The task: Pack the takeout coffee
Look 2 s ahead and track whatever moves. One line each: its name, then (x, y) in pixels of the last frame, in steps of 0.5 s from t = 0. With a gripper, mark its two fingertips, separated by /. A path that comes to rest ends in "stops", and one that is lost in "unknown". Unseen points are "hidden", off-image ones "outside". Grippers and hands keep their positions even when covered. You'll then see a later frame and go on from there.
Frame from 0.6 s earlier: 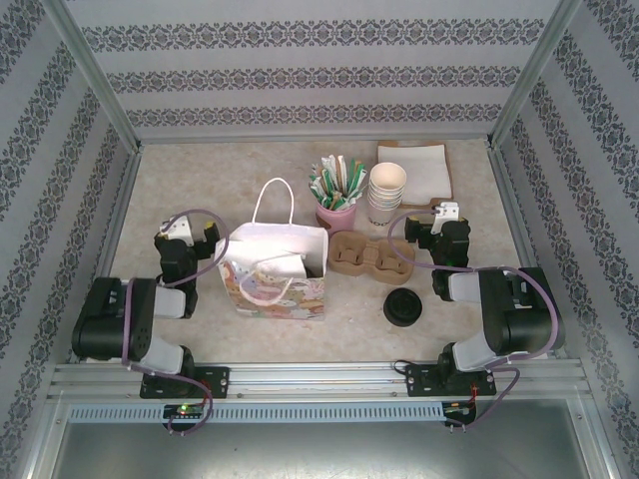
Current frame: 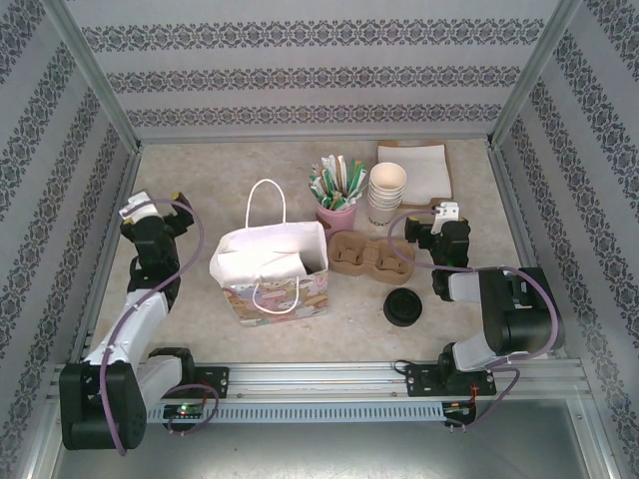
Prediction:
robot's left gripper: (137, 213)/(172, 196) (135, 248)/(166, 228) (165, 233)/(198, 221) (178, 228)/(211, 223) (179, 227)/(213, 223)

